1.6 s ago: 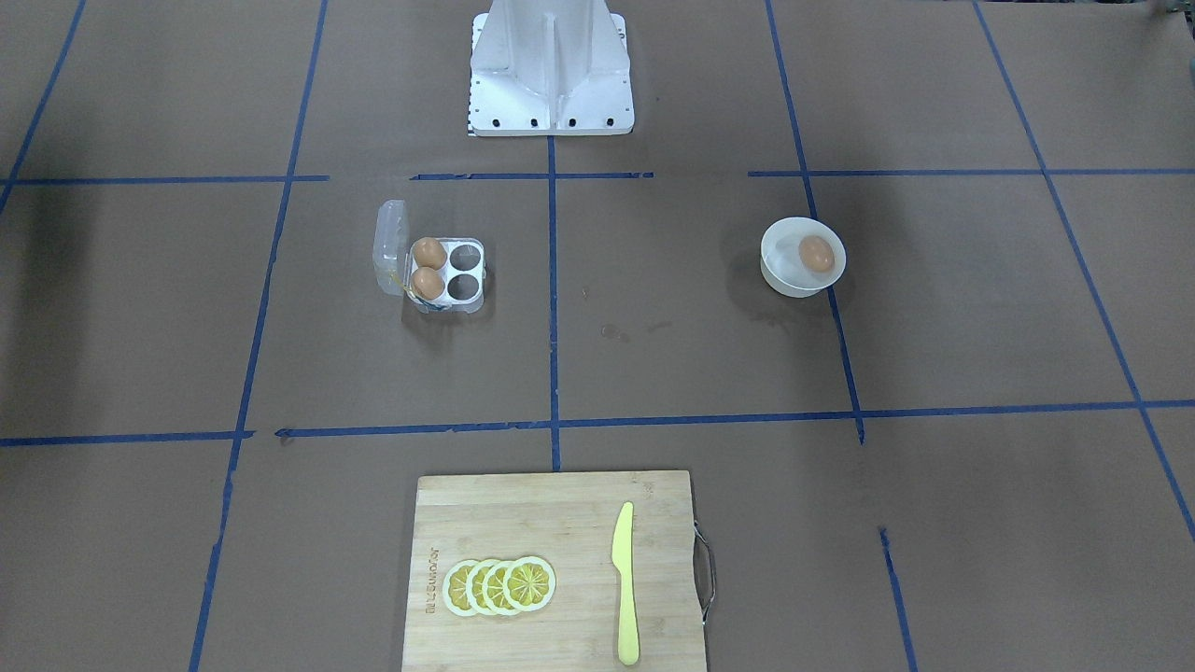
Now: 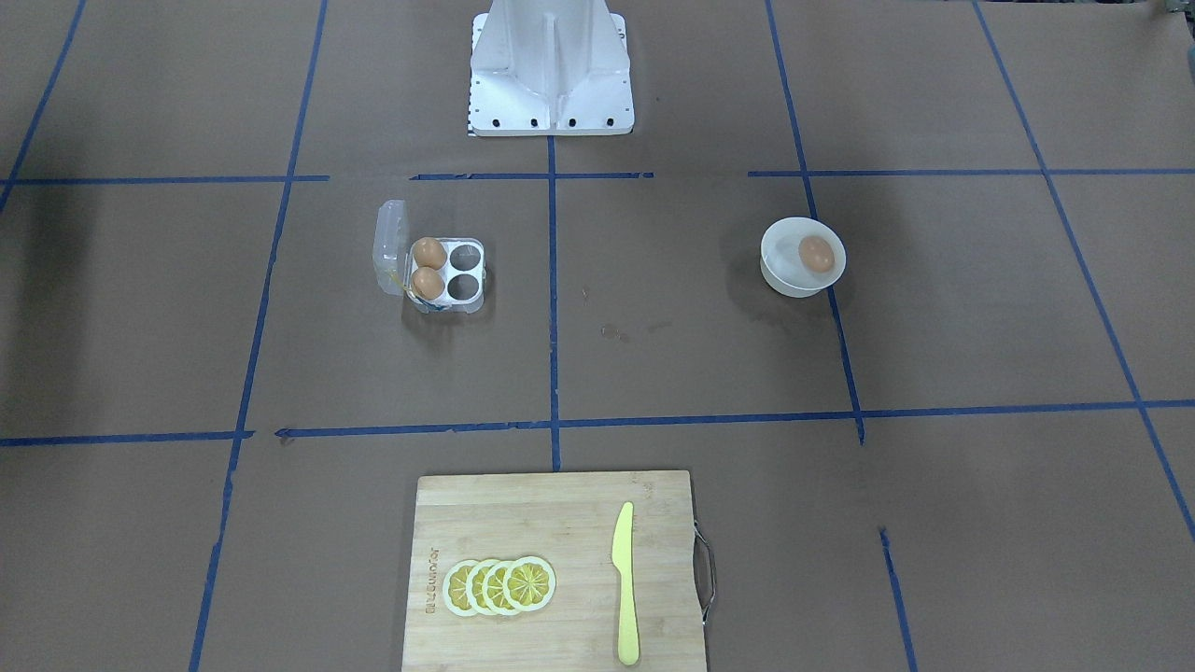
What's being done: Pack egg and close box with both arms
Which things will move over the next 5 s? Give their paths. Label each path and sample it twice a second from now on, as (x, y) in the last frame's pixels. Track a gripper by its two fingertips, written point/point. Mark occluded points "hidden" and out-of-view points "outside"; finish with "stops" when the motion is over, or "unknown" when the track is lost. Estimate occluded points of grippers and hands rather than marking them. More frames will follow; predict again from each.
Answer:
robot's left gripper: outside outside/(1180, 274) (1065, 286)/(991, 274) (896, 261)/(830, 268) (860, 245)/(799, 262) (845, 243)/(791, 259) (837, 242)/(786, 257) (832, 242)/(785, 256) (824, 244)/(778, 257) (819, 248)/(788, 257) (836, 239)/(802, 246)

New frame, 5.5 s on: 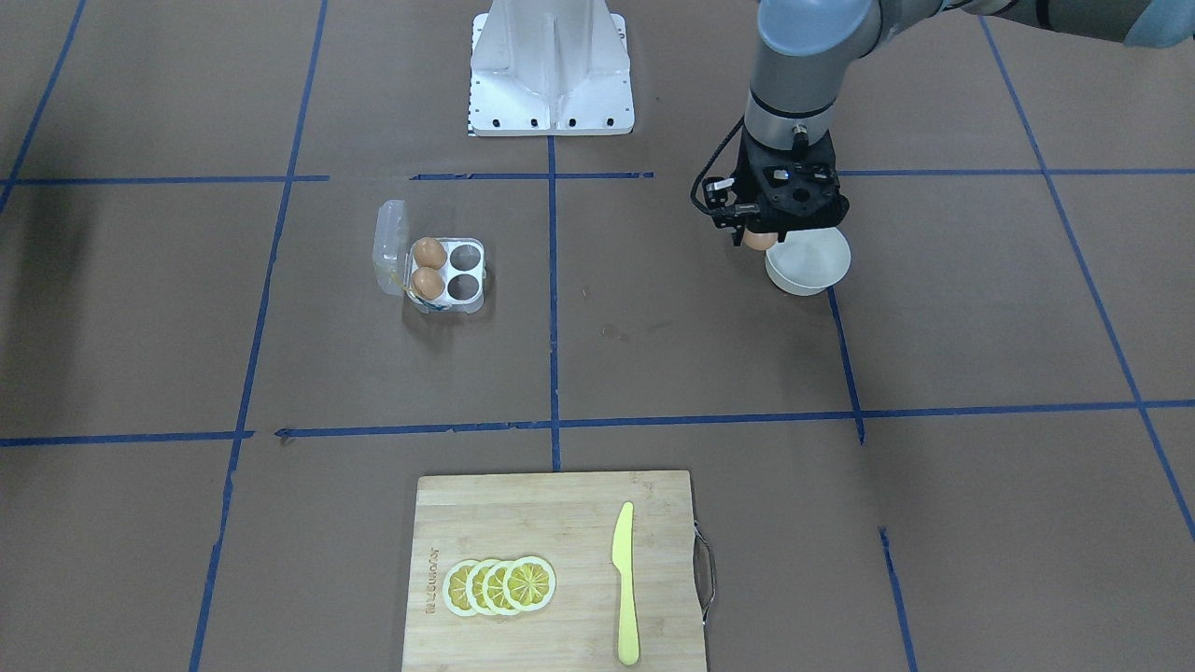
brown egg: (758, 235) (645, 231) (531, 227) (483, 237) (466, 248) (462, 248) (461, 247) (459, 245) (461, 250) stops
robot's left gripper: (776, 239)/(739, 242) (646, 218)/(608, 211) (539, 233)/(504, 220) (489, 254)/(454, 243) (483, 260)/(450, 249) (479, 261)/(447, 250) (472, 256)/(440, 245) (473, 256)/(441, 246) (475, 259)/(443, 249) (485, 266)/(435, 250) (500, 262)/(437, 242)

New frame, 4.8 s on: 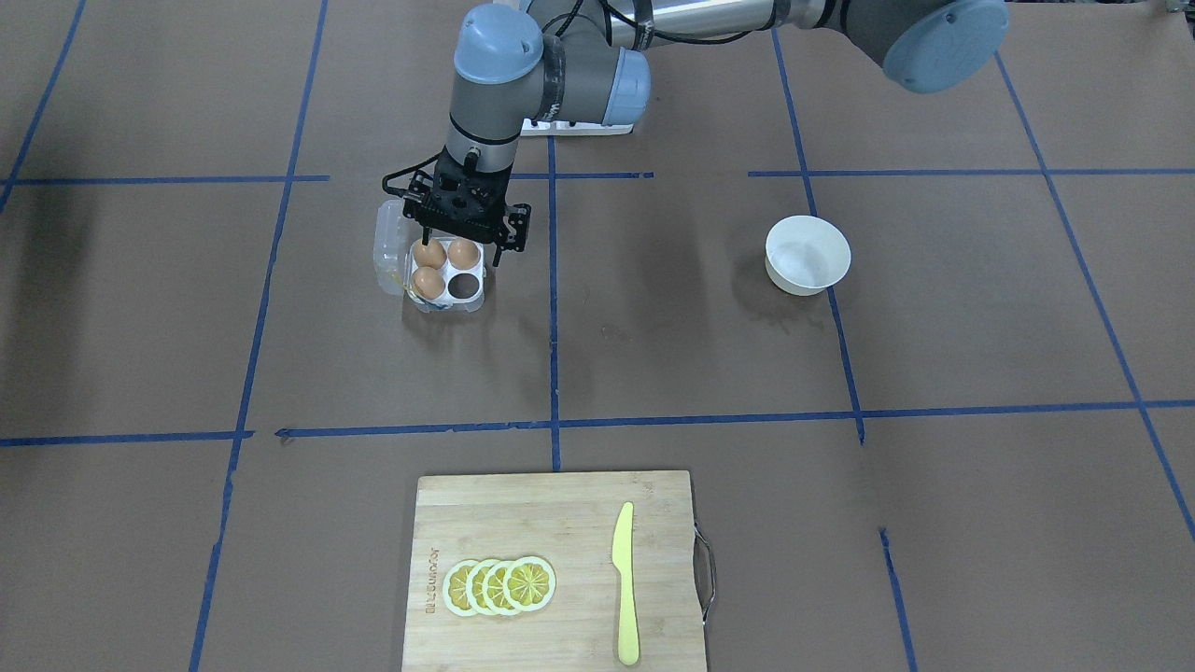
robot's left gripper: (493, 264)/(429, 244) (555, 256)/(491, 235) (698, 281)/(624, 262) (867, 297)/(785, 276) (963, 305)/(874, 283) (972, 309)/(883, 286) (1037, 315)/(945, 291) outside/(1107, 287) outside/(1173, 258) outside outside
robot's right gripper: outside outside (46, 255)/outside (220, 266)/(218, 266) (366, 249)/(366, 249) (458, 215)/(458, 215) (343, 253)/(317, 255) (82, 298)/(2, 311) outside outside outside

